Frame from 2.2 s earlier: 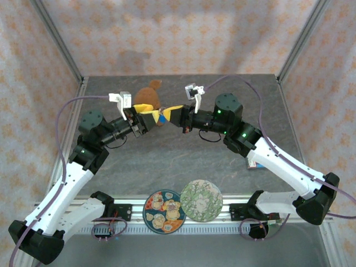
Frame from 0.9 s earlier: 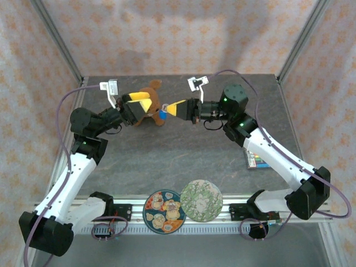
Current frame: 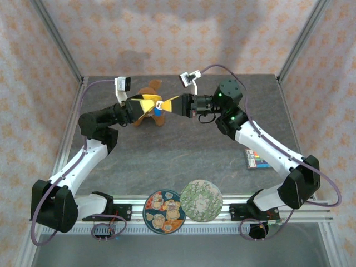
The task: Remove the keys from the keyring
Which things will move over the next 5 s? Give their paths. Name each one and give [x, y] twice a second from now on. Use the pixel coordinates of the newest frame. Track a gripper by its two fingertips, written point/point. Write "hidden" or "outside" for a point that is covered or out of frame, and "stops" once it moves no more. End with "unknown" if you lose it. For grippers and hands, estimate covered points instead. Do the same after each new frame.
keyring with blue tag: [157, 110] [156, 110] [156, 111] [155, 112] [158, 111] [160, 110] [166, 117] [168, 121] [169, 122] [169, 123] [168, 120]
small silver key: [162, 105] [160, 103] [160, 103] [161, 103] [164, 103] [165, 106] [171, 111] [174, 115] stops
robot's left gripper: [161, 98]/[153, 102] [162, 101]/[155, 104] [161, 101]/[157, 103] [160, 102]/[158, 102] [161, 101]/[160, 102] [160, 101]/[157, 104] [154, 103]/[155, 106] [162, 112]/[164, 115] [167, 114]/[168, 118] [168, 117]/[168, 117] [168, 112]/[168, 112]
robot's right gripper: [162, 107]/[162, 107] [160, 105]/[160, 105] [160, 105]/[160, 105] [161, 105]/[161, 105] [164, 105]/[164, 105] [165, 107]/[165, 107] [172, 112]/[172, 112] [176, 117]/[176, 117] stops

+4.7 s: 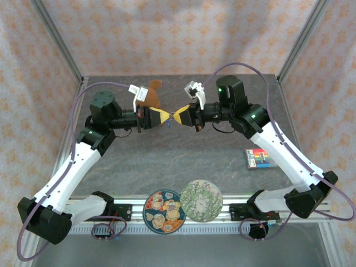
small silver key: [174, 115] [175, 114] [179, 113] [179, 118] stops
robot's left gripper: [168, 115]/[168, 115] [167, 109]/[167, 109] [158, 103]/[160, 106] [161, 112]/[165, 116] [169, 118]/[172, 123] [171, 121]/[171, 122] [171, 117]/[171, 117] [167, 109]/[168, 110] [164, 109]/[167, 112] [171, 118]/[174, 123] [171, 119]/[174, 123]
robot's right gripper: [175, 117]/[175, 117] [175, 116]/[175, 116] [179, 114]/[179, 114] [180, 121]/[180, 121] [178, 123]/[178, 123] [178, 123]/[178, 123] [179, 120]/[179, 120] [179, 118]/[179, 118] [180, 121]/[180, 121] [179, 122]/[179, 122] [179, 123]/[179, 123]

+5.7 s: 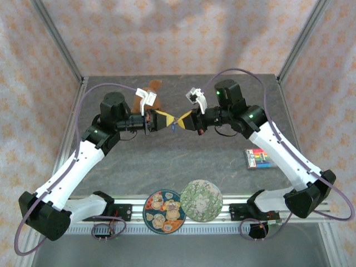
keyring with blue tag: [174, 126] [174, 121] [175, 123] [175, 125] [173, 126] [172, 128] [172, 127] [171, 125] [171, 123] [168, 125] [165, 139]
small silver key: [178, 121] [179, 118] [180, 120] [180, 121] [179, 122] [178, 122] [177, 123] [177, 124] [176, 126] [181, 131] [191, 140]
robot's left gripper: [173, 118]/[173, 118] [172, 113]/[172, 113] [167, 110]/[169, 112] [167, 113]/[170, 117] [171, 118]/[174, 123] [172, 119]/[174, 122] [173, 120]/[173, 120] [173, 115]/[173, 116] [171, 112]/[171, 112] [166, 114]/[166, 114] [163, 136]/[163, 136]
robot's right gripper: [179, 122]/[179, 122] [179, 120]/[179, 120] [181, 121]/[181, 121] [181, 122]/[181, 122] [179, 123]/[179, 123] [179, 123]/[179, 123] [178, 124]/[178, 124] [179, 123]/[179, 123] [176, 128]/[176, 128] [181, 130]/[181, 130] [194, 139]/[194, 139]

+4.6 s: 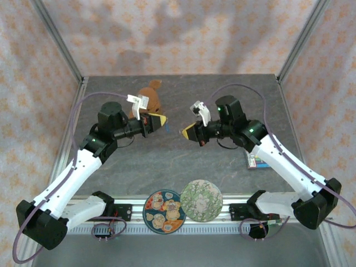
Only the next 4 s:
keyring with blue tag: [167, 126] [165, 142] [165, 144] stops
small silver key: [182, 131] [194, 142] stops
robot's left gripper: [165, 118]/[165, 118] [164, 138]/[164, 138] [159, 139]/[165, 139] [148, 135]/[155, 135] [143, 139]/[150, 139] [119, 131]/[140, 129] [96, 133]/[117, 130] [103, 127]/[124, 125] [101, 125]/[121, 121]
robot's right gripper: [184, 132]/[184, 132] [195, 141]/[195, 141] [197, 141]/[197, 141] [196, 144]/[196, 144] [188, 136]/[198, 138] [213, 119]/[230, 124] [248, 125]/[268, 132] [244, 125]/[263, 130] [240, 122]/[259, 126]

